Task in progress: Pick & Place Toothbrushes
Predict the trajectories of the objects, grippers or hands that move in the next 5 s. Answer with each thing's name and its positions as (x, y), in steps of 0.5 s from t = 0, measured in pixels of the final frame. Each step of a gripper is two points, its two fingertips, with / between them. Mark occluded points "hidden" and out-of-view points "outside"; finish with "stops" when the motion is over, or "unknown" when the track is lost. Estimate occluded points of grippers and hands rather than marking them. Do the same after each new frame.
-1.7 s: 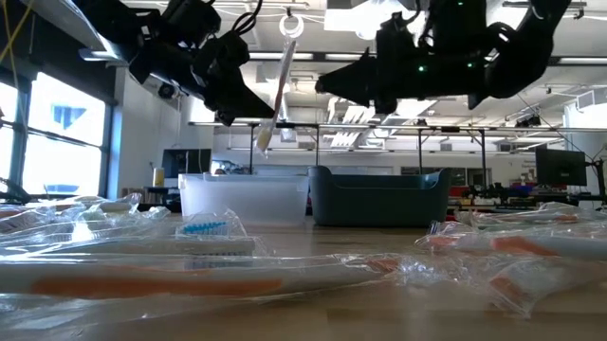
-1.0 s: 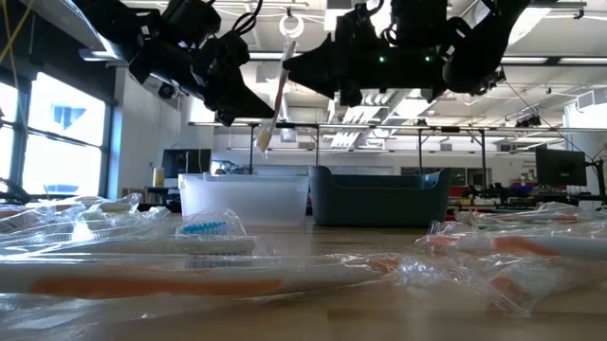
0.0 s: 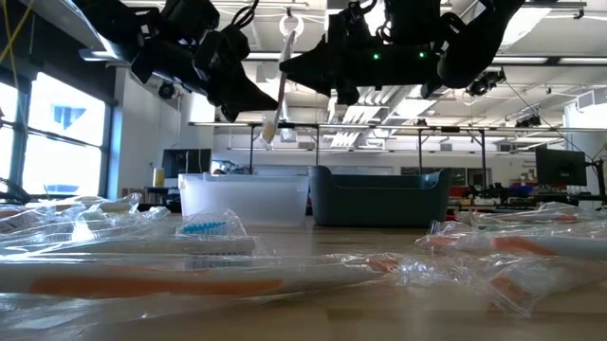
wrapped orange toothbrush: (280, 91) (280, 91) (280, 91) (280, 91) (279, 92) (279, 93) (279, 93) (280, 93) (280, 93) (283, 94) (299, 101)
robot's left gripper: (278, 106)/(278, 106) (278, 106)/(278, 106) (278, 106)/(278, 106) (278, 106)/(278, 106) (277, 109)/(277, 109) (276, 109)/(276, 109) (276, 110)/(276, 110) (278, 110)/(277, 104) (278, 112)/(277, 103) (268, 117)/(266, 110) (253, 102)/(249, 96)
robot's right gripper: (282, 66)/(285, 72) (282, 67)/(285, 72) (283, 67)/(286, 73) (277, 69)/(280, 75) (266, 75)/(269, 80) (267, 76)/(268, 77) (268, 76)/(268, 77) (267, 76)/(268, 77) (268, 76)/(268, 77) (269, 81)/(269, 81) (288, 85)/(289, 85)

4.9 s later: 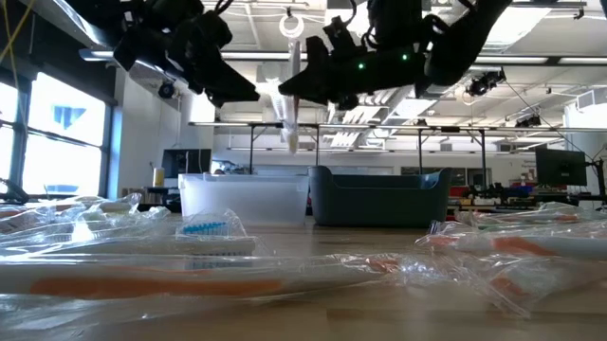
wrapped orange toothbrush: (293, 97) (325, 119) (357, 142) (373, 161) hidden hidden hidden hidden hidden hidden hidden
robot's left gripper: (258, 98)/(254, 91) (225, 105)/(220, 98) (205, 108)/(199, 100) (206, 103)/(201, 95) (206, 103)/(201, 95) (206, 104)/(201, 95) (206, 104)/(200, 95) (207, 101)/(201, 92) (210, 101)/(207, 93) (209, 105)/(206, 98) (209, 105)/(206, 98)
robot's right gripper: (281, 87)/(282, 88) (318, 105)/(318, 105) (347, 145)/(348, 145) (359, 164)/(360, 164) (358, 165)/(362, 164) (345, 120)/(349, 120) (354, 98)/(354, 98) (353, 92)/(353, 92) (357, 96)/(357, 96) (407, 139)/(408, 139) (467, 160)/(467, 160)

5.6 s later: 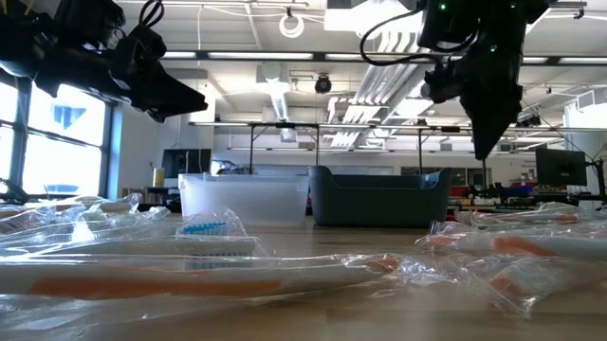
wrapped green toothbrush: hidden hidden hidden hidden hidden hidden hidden hidden (602, 171) (575, 168) (529, 162)
robot's right gripper: (483, 159)/(483, 159) (544, 152)/(545, 152) outside outside outside outside outside outside outside outside (590, 175)/(590, 176)

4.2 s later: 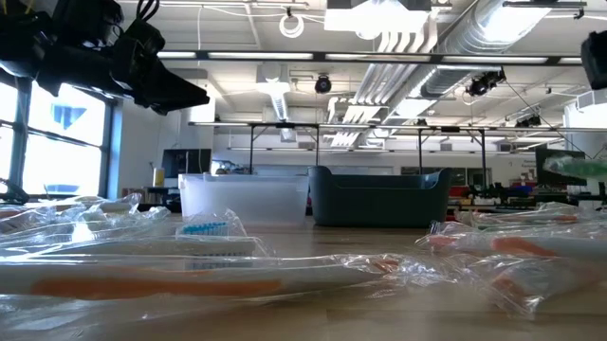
wrapped green toothbrush: (602, 171) (557, 165) (511, 159) (457, 134) (406, 96) (383, 85) (368, 81) (363, 93) (367, 124) (370, 149) (374, 173)
robot's left gripper: (210, 99)/(207, 93) (210, 99)/(207, 93) (210, 99)/(207, 93) (210, 100)/(207, 94) (210, 101)/(207, 95) (212, 94)/(212, 88) (214, 75)/(215, 72) (214, 78)/(214, 74) (213, 83)/(214, 79) stops
robot's right gripper: outside outside (529, 167)/(529, 168) (429, 136)/(430, 137) (391, 93)/(392, 94) (375, 92)/(375, 92) (359, 80)/(359, 81) (354, 83)/(355, 84) (356, 142)/(356, 143) (361, 187)/(362, 187) (365, 196)/(366, 196)

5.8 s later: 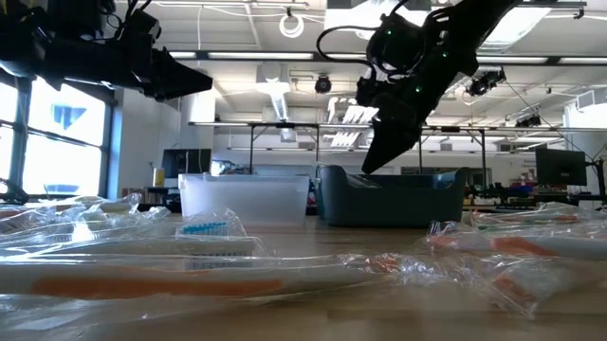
wrapped green toothbrush: (376, 188) (376, 188) (376, 188) (376, 188) (373, 185) (369, 182) (366, 179) (382, 176) (390, 177) (387, 183) (384, 189)
robot's right gripper: (365, 171)/(366, 172) (366, 171)/(368, 172) (369, 172)/(370, 173) (370, 182)/(373, 183) (362, 188)/(365, 188) (363, 188)/(364, 188) (362, 177)/(362, 177) (382, 169)/(382, 169) (384, 172)/(384, 173) (383, 172)/(386, 173) (378, 152)/(379, 153)

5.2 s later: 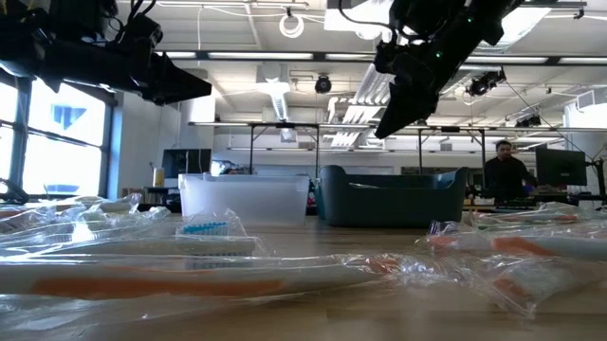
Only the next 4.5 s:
robot's left gripper: (212, 90)/(213, 86) (212, 91)/(213, 86) (212, 95)/(212, 89) (210, 103)/(210, 98) (210, 103)/(210, 98) (209, 105)/(210, 98) (209, 108)/(210, 98) (208, 109)/(210, 100) (205, 119)/(207, 110) (205, 117)/(206, 105)
robot's right gripper: (378, 137)/(378, 138) (374, 133)/(374, 133) (360, 121)/(360, 121) (345, 102)/(345, 102) (340, 88)/(340, 88) (350, 97)/(350, 97) (350, 97)/(350, 97) (346, 105)/(346, 105) (333, 82)/(333, 82) (334, 83)/(334, 83)

